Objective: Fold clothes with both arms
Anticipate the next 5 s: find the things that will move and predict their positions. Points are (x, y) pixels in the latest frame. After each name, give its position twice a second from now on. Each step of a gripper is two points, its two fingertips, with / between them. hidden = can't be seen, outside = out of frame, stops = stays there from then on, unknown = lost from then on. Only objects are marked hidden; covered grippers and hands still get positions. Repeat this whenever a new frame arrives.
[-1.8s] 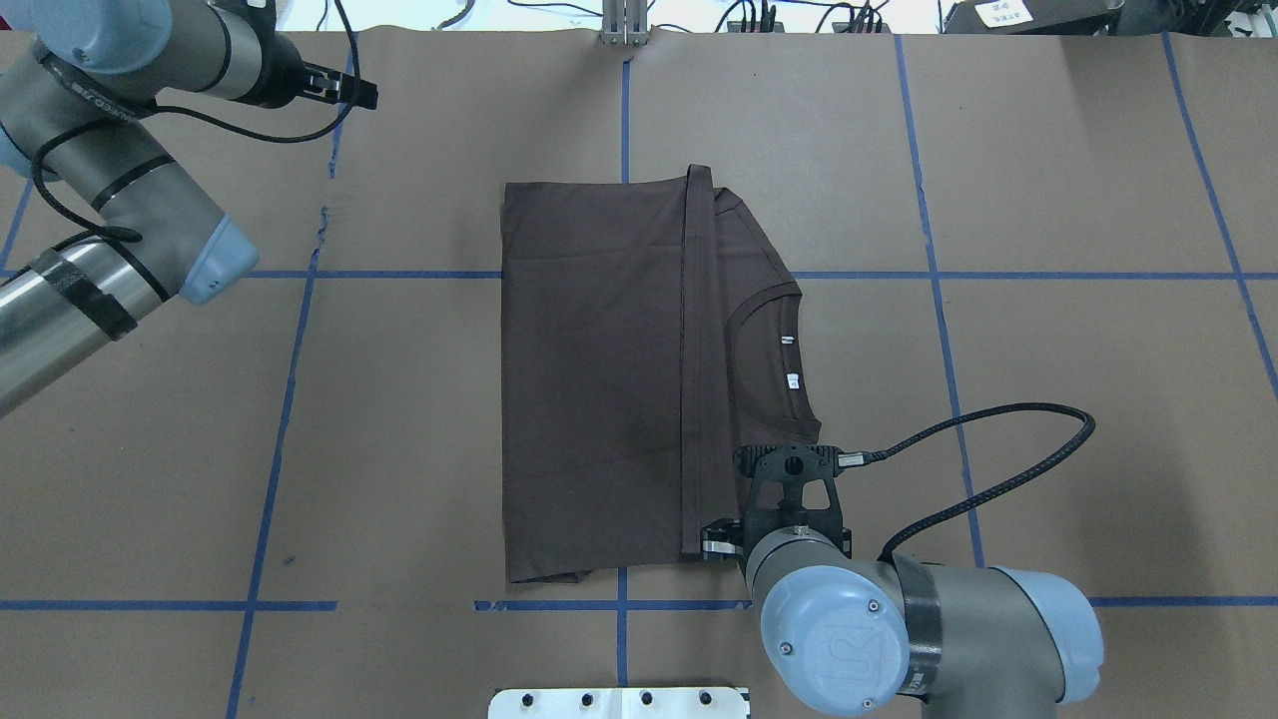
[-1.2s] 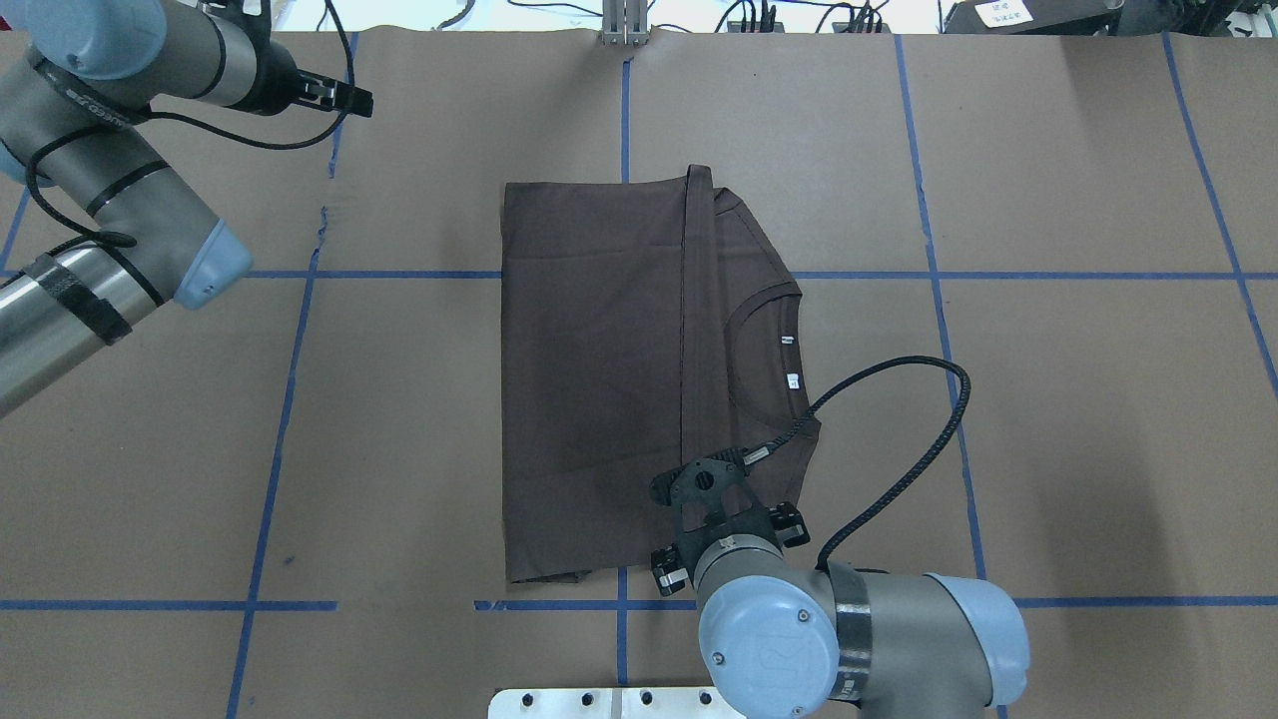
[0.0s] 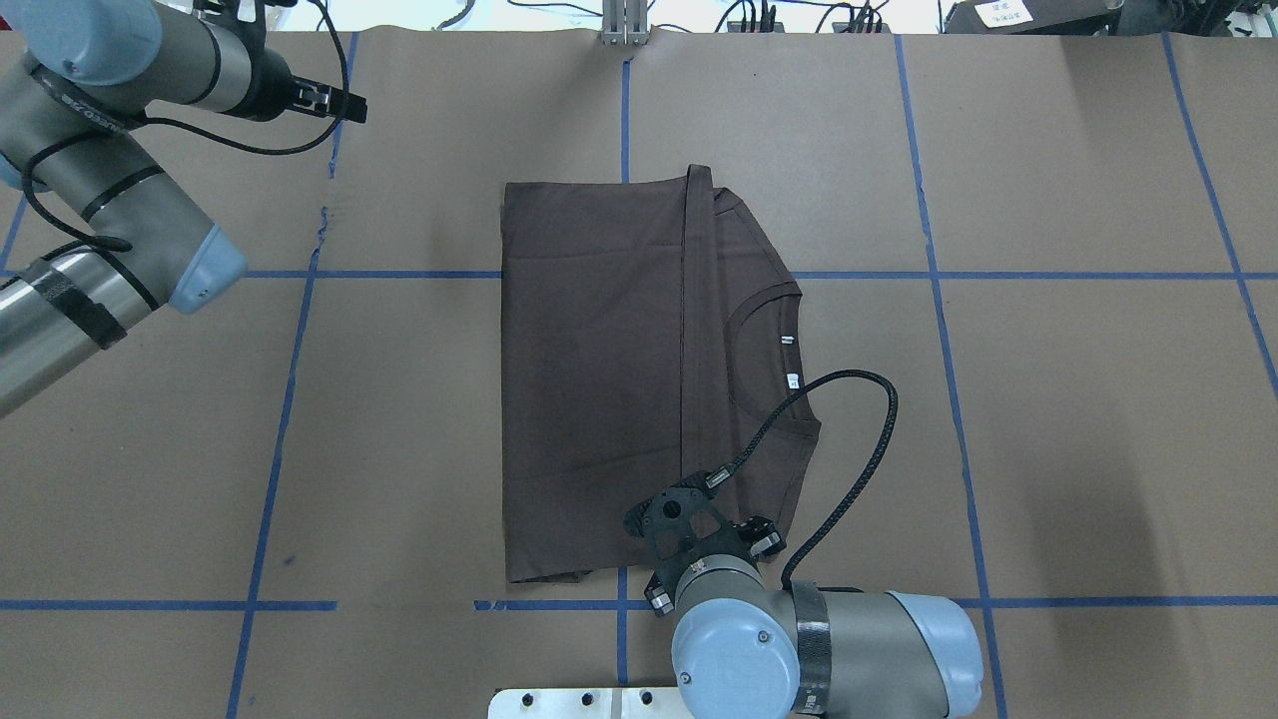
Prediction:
dark brown T-shirt: (649, 377) (649, 377) (649, 377) (649, 377) (649, 377) (655, 384) (661, 389) (661, 389) (661, 389) (661, 389) (669, 399)
robot's left gripper: (299, 98)/(365, 114) (297, 101)/(363, 117) (294, 105)/(359, 121) (293, 105)/(358, 122) (293, 107)/(358, 123) (292, 109)/(358, 125) (294, 112)/(359, 128) (296, 114)/(360, 131) (295, 118)/(360, 134) (288, 128)/(352, 144) (286, 128)/(351, 145)
robot's right gripper: (682, 557)/(727, 532) (686, 554)/(718, 536) (702, 535)/(702, 535) (690, 532)/(690, 532) (733, 525)/(734, 524) (802, 543)/(802, 543) (779, 545)/(819, 533) (747, 543)/(822, 517) (769, 552)/(807, 538) (787, 544)/(788, 544) (830, 555)/(830, 555)

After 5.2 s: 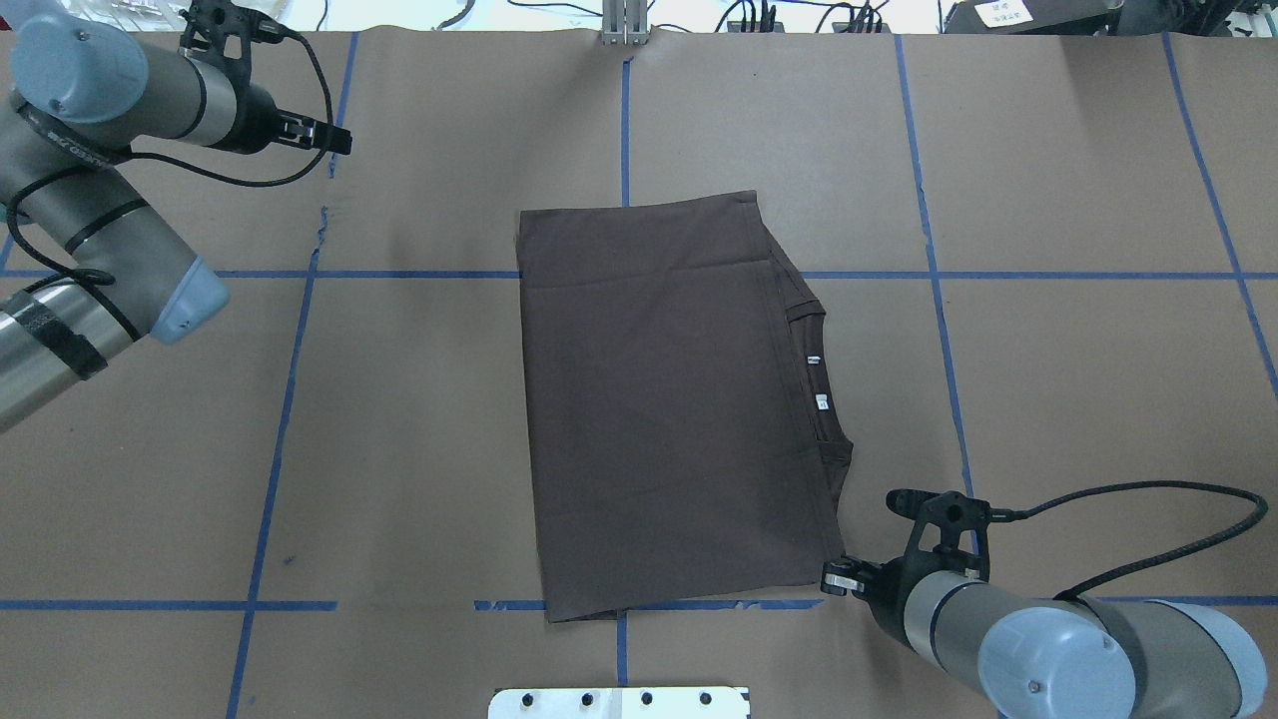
robot's left gripper: (286, 130)/(350, 146) (290, 132)/(355, 148) (372, 213)/(435, 210) (478, 420)/(540, 394) (525, 548)/(569, 524) (534, 604)/(575, 581) (538, 617)/(577, 596) (542, 618)/(580, 597) (547, 617)/(581, 599) (547, 616)/(581, 599) (558, 612)/(573, 604)
robot's right gripper: (843, 563)/(843, 563) (817, 550)/(857, 556) (827, 449)/(898, 469) (862, 380)/(931, 407) (868, 370)/(937, 397) stops

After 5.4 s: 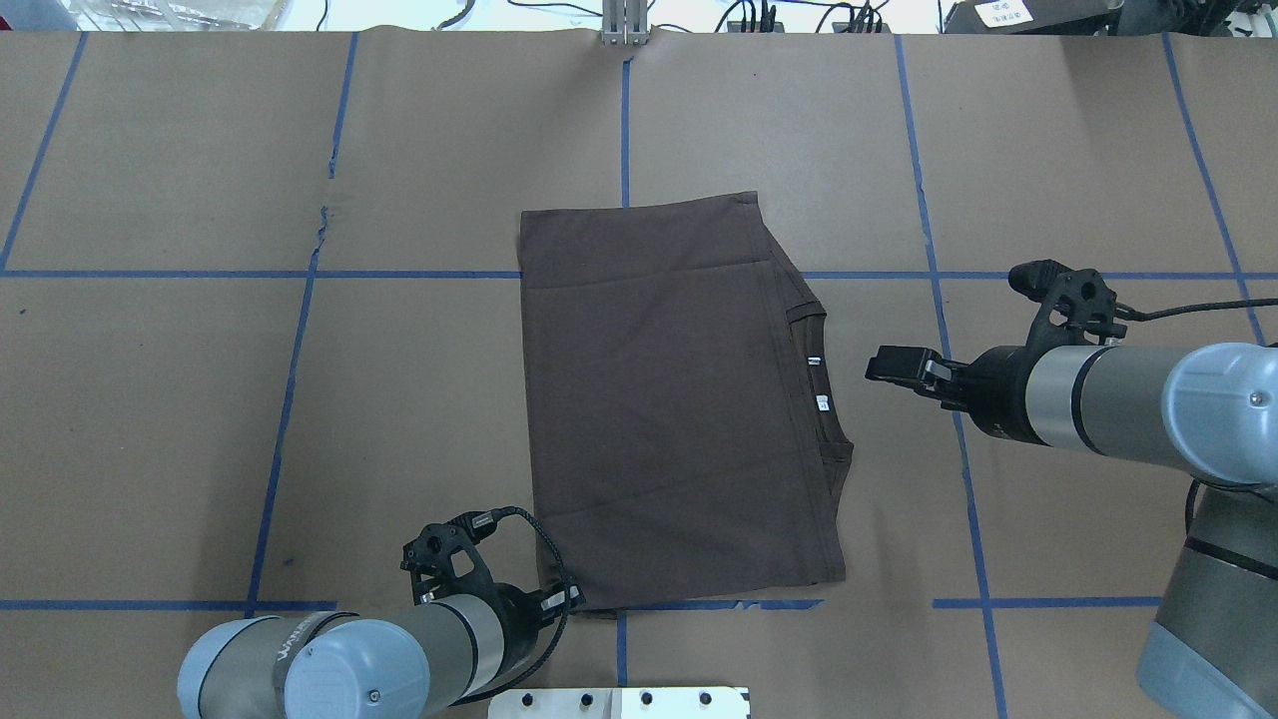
dark brown T-shirt: (675, 405) (671, 402) (661, 405) (660, 407) (659, 409) (659, 409) (659, 410) (657, 411) (656, 412) (654, 414) (648, 424)
robot's left gripper: (565, 599)/(567, 598) (552, 581)/(554, 580) (524, 584)/(526, 584) (530, 593)/(531, 592) (532, 595)/(534, 594) (532, 595)/(534, 594) (532, 595)/(534, 594) (532, 595)/(534, 595) (533, 595)/(534, 594) (537, 598)/(539, 597) (529, 586)/(531, 585)
robot's right gripper: (871, 369)/(940, 396) (865, 372)/(931, 408) (802, 430)/(863, 468) (752, 471)/(812, 504) (746, 488)/(805, 516) (751, 502)/(807, 528) (753, 513)/(806, 537) (759, 517)/(798, 534) (768, 515)/(788, 526) (764, 504)/(768, 506) (753, 500)/(757, 502)

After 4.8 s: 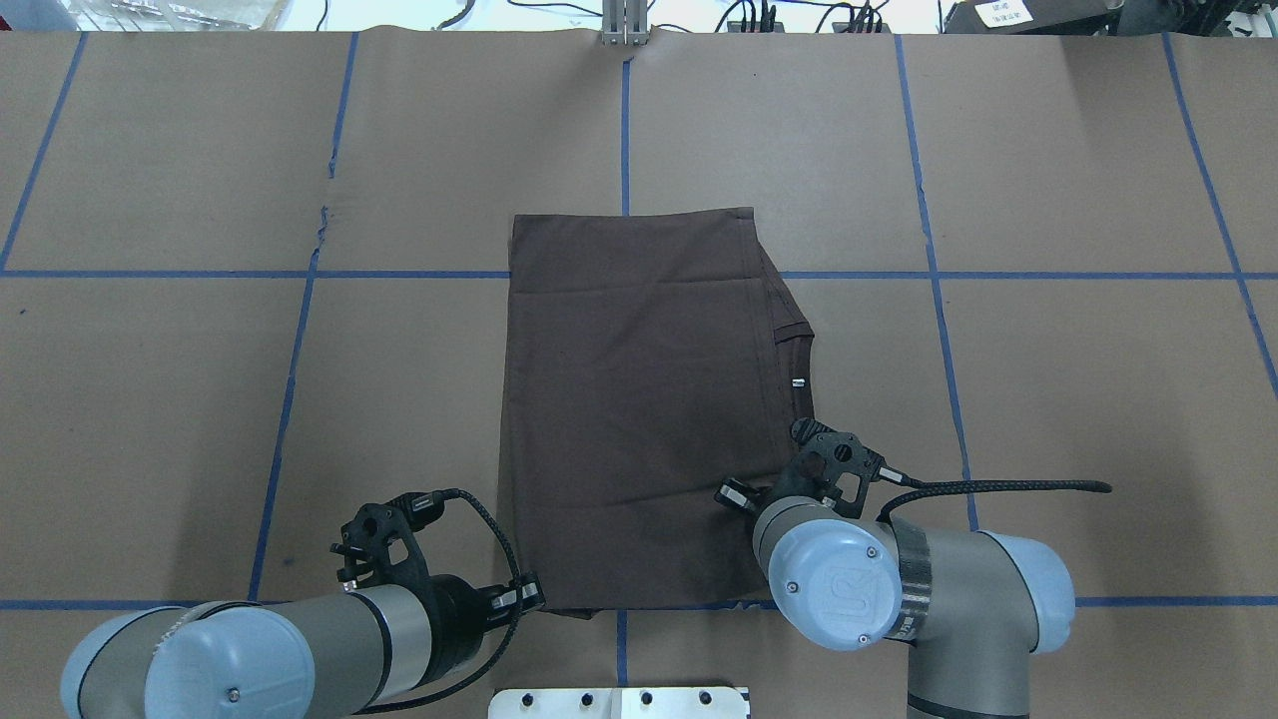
dark brown T-shirt: (653, 415) (642, 435) (637, 432) (635, 387) (634, 378) (633, 371) (633, 369) (633, 369) (633, 368) (636, 358) (651, 324)
robot's left gripper: (536, 592)/(537, 591) (501, 592)/(503, 592) (499, 494)/(502, 493) (508, 341)/(510, 341) (512, 282)/(514, 282) (511, 275)/(513, 274) (485, 258)/(509, 255) (409, 230)/(480, 231) stops
robot's right gripper: (757, 501)/(762, 503) (762, 507)/(766, 509) (750, 476)/(754, 478) (739, 382)/(743, 384) (712, 336)/(715, 338) (720, 322)/(723, 324) (688, 300)/(730, 316) (607, 337)/(682, 352) (613, 379)/(686, 381) (642, 343)/(712, 341) (652, 242)/(719, 241)

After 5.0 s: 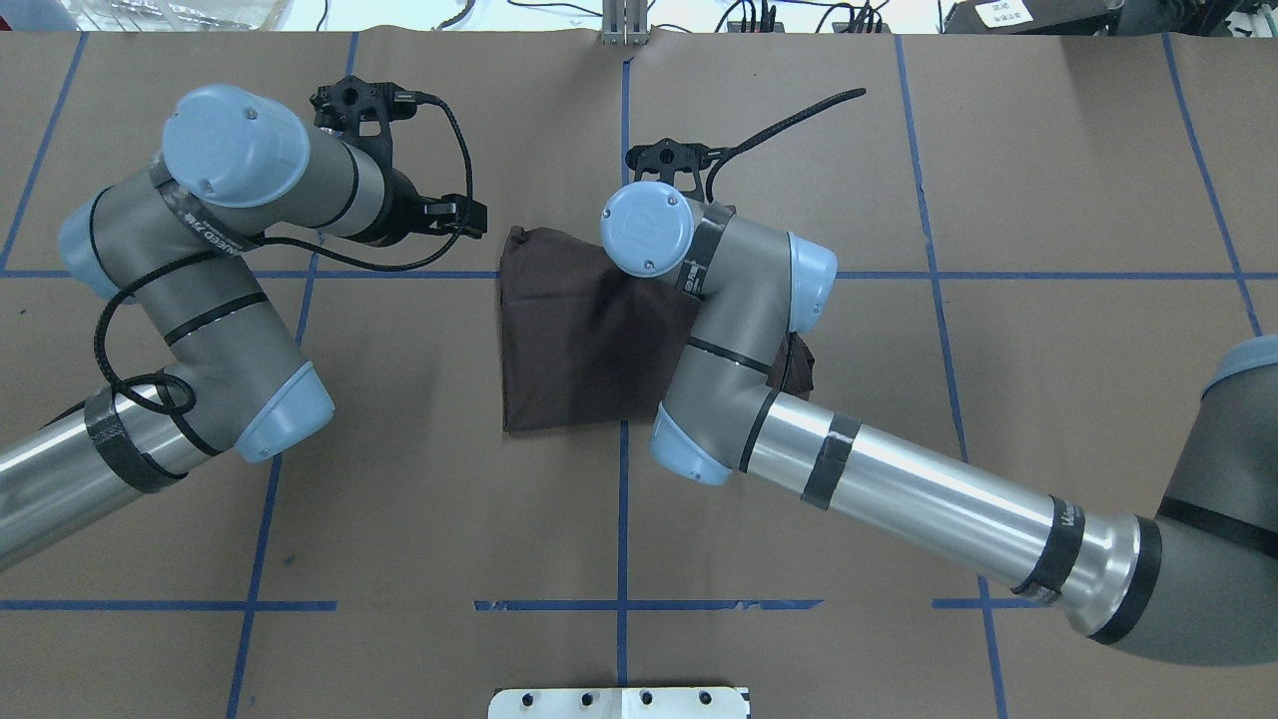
dark brown T-shirt: (651, 324) (651, 324) (651, 324) (651, 324) (651, 324) (651, 324) (651, 324) (651, 324) (651, 324) (645, 320) (616, 304)
robot's left gripper: (406, 230)/(478, 230) (413, 239)/(485, 235) (447, 245)/(509, 230) (496, 226)/(522, 218) (515, 218)/(516, 217) (498, 218)/(499, 218) (490, 214)/(511, 211) (486, 224)/(524, 218) (501, 237)/(529, 233) (515, 239)/(521, 238) (482, 209)/(483, 208)
robot's right gripper: (651, 251)/(718, 249) (657, 185)/(727, 187) (682, 146)/(755, 152) (703, 145)/(775, 151) (708, 146)/(781, 152) (710, 146)/(783, 152) (712, 145)/(784, 150) (715, 146)/(787, 151) stops

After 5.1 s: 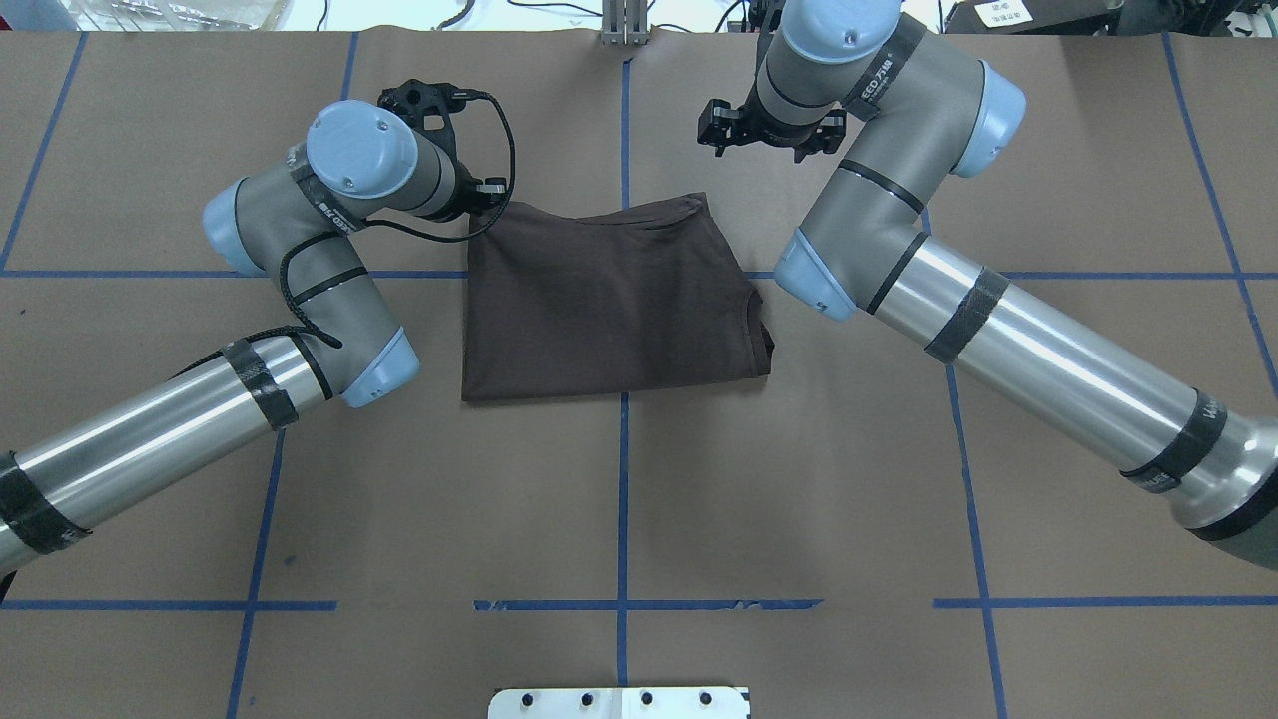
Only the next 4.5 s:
robot's left gripper: (477, 205)/(479, 204) (446, 198)/(472, 197) (271, 167)/(346, 187) (3, 169)/(88, 193) outside outside outside outside stops
robot's right gripper: (721, 150)/(793, 156) (740, 142)/(812, 148) (934, 100)/(1011, 93) (1206, 110)/outside outside outside outside stops

